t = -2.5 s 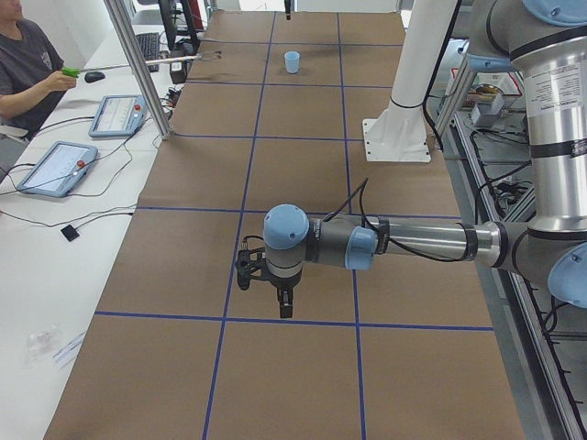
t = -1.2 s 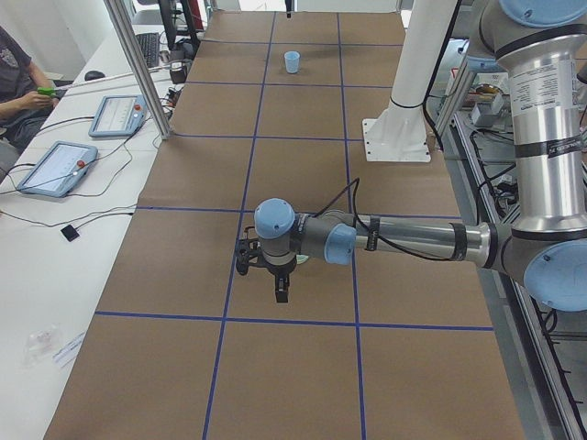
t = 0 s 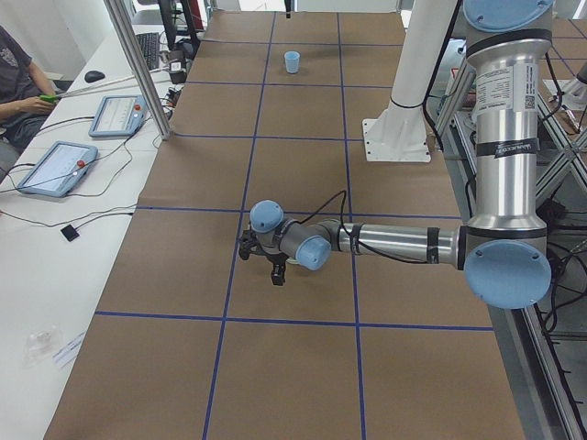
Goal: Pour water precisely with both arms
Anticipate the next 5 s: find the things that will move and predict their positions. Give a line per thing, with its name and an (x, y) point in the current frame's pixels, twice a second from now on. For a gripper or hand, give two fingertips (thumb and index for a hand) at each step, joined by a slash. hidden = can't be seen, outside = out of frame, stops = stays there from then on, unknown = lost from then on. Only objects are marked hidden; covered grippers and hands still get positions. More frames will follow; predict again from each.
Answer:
pale green bowl: (293, 249) (291, 246) (288, 240) (283, 194) (282, 160) (289, 144) (294, 131) stops
hand on the left: (47, 99)/(54, 105) (45, 106)/(53, 110) (44, 112)/(51, 115) stops
robot's left gripper: (282, 275)/(285, 251) (285, 270)/(288, 251) (287, 255)/(287, 254) (280, 203)/(280, 202) (292, 150)/(292, 149) (297, 136)/(296, 136) (297, 141)/(296, 134) (293, 143)/(289, 127) (294, 153)/(289, 136) stops
robot's right gripper: (290, 19)/(289, 11) (290, 20)/(289, 12) (290, 20)/(289, 13) (290, 21)/(289, 14) (289, 22)/(288, 14) (290, 22)/(289, 14) (290, 22)/(289, 14) (291, 25)/(288, 18) (296, 38)/(290, 33) (300, 48)/(293, 44) (303, 50)/(293, 43)

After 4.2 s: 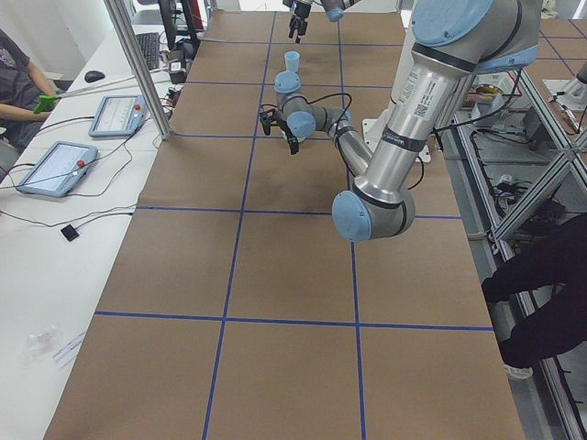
light blue cup: (292, 62) (292, 62) (292, 62) (292, 62) (292, 62) (291, 62) (287, 62) (285, 66) (286, 79) (287, 92) (289, 100)
hand on the right: (52, 94)/(57, 99) (52, 94)/(57, 99) (51, 93)/(56, 97) (33, 63)/(35, 62) (14, 33)/(15, 28) (1, 11)/(0, 3) stops
robot's left gripper: (293, 154)/(288, 136) (292, 154)/(287, 136) (292, 155)/(287, 137) (292, 155)/(287, 137) (292, 155)/(287, 137) (291, 155)/(286, 137) (291, 155)/(286, 137) (283, 162)/(278, 143) (273, 184)/(271, 164) (267, 195)/(266, 174) (266, 198)/(265, 178)
robot's right gripper: (297, 42)/(291, 38) (302, 49)/(293, 43) (303, 52)/(294, 45) (303, 57)/(294, 52) (299, 64)/(289, 57) (297, 66)/(288, 60) (295, 66)/(287, 61) (285, 67)/(278, 61) (282, 80)/(275, 72) (291, 101)/(284, 90) (297, 112)/(289, 100)

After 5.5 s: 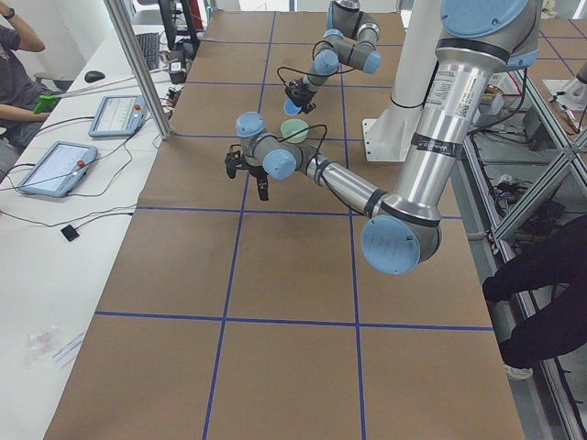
light blue cup: (293, 106) (294, 107) (295, 108) (296, 108) (296, 107) (296, 106) (295, 102) (286, 83) (276, 63) (278, 56) (280, 49)
hand on the right: (1, 11)/(0, 3) (1, 11)/(0, 3) (2, 11)/(0, 3) (2, 11)/(0, 3) (2, 11)/(0, 3) (2, 11)/(0, 3) (6, 17)/(5, 10) (32, 51)/(35, 48) (57, 85)/(65, 86) (58, 89)/(66, 91) (58, 92)/(65, 94)
robot's left gripper: (266, 200)/(265, 180) (265, 202)/(264, 181) (266, 203)/(264, 183) (265, 206)/(264, 186) (265, 206)/(264, 186) (265, 205)/(264, 185) (262, 200)/(261, 180) (264, 190)/(262, 169) (265, 188)/(263, 167) stops
robot's right gripper: (299, 111)/(290, 99) (302, 109)/(292, 98) (302, 109)/(290, 99) (303, 107)/(291, 97) (302, 106)/(290, 97) (303, 104)/(291, 95) (302, 107)/(292, 95) (293, 100)/(285, 88) (282, 74)/(277, 64) (281, 52)/(278, 44) (277, 47)/(277, 41)

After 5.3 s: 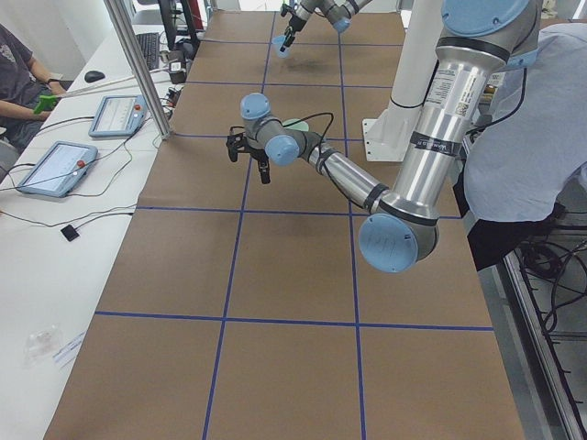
light blue cup: (281, 46) (290, 50) (294, 53) stops
robot's left gripper: (266, 183)/(264, 162) (266, 183)/(264, 162) (266, 183)/(264, 162) (266, 183)/(264, 162) (266, 183)/(264, 162) (266, 183)/(264, 162) (277, 169)/(275, 150) (294, 150)/(292, 134) (300, 145)/(298, 130) (299, 147)/(297, 132) (298, 141)/(298, 139)
robot's right gripper: (281, 50)/(281, 44) (293, 56)/(291, 50) (295, 57)/(294, 51) (296, 58)/(294, 50) (297, 57)/(295, 49) (297, 52)/(294, 45) (292, 45)/(290, 38) (282, 34)/(280, 27) (278, 22)/(275, 16) stops

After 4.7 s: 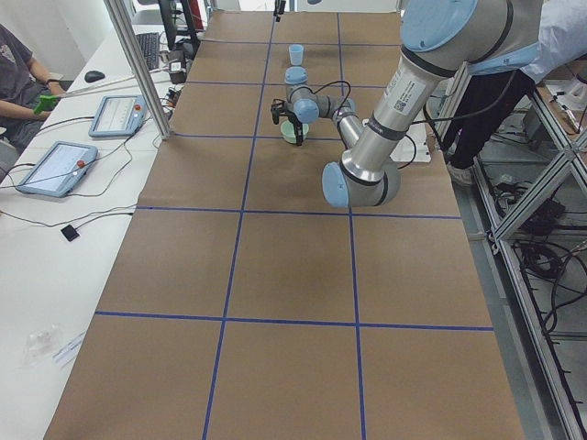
pale green bowl: (294, 131) (291, 125) (285, 141) (282, 187) (280, 235) (281, 248) (281, 254) stops
robot's left gripper: (299, 145)/(297, 135) (294, 135)/(294, 134) (285, 152)/(285, 152) (285, 207)/(285, 207) (279, 247)/(279, 246) (281, 260)/(281, 260) (278, 258)/(278, 245) (268, 247)/(271, 221) (261, 279)/(267, 249) (262, 288)/(268, 258) (262, 288)/(267, 258)

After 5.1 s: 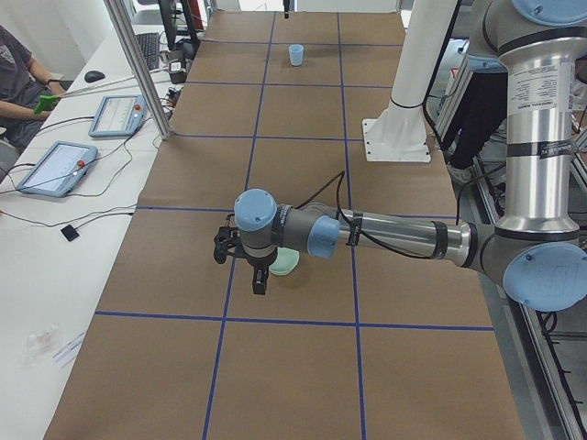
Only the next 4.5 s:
robot's left gripper: (262, 289)/(267, 258) (258, 291)/(262, 260) (260, 297)/(264, 267) (260, 311)/(261, 279) (267, 317)/(267, 284) (267, 317)/(267, 283) (277, 321)/(276, 288) (285, 325)/(282, 292) (288, 328)/(288, 294) (290, 331)/(292, 297)

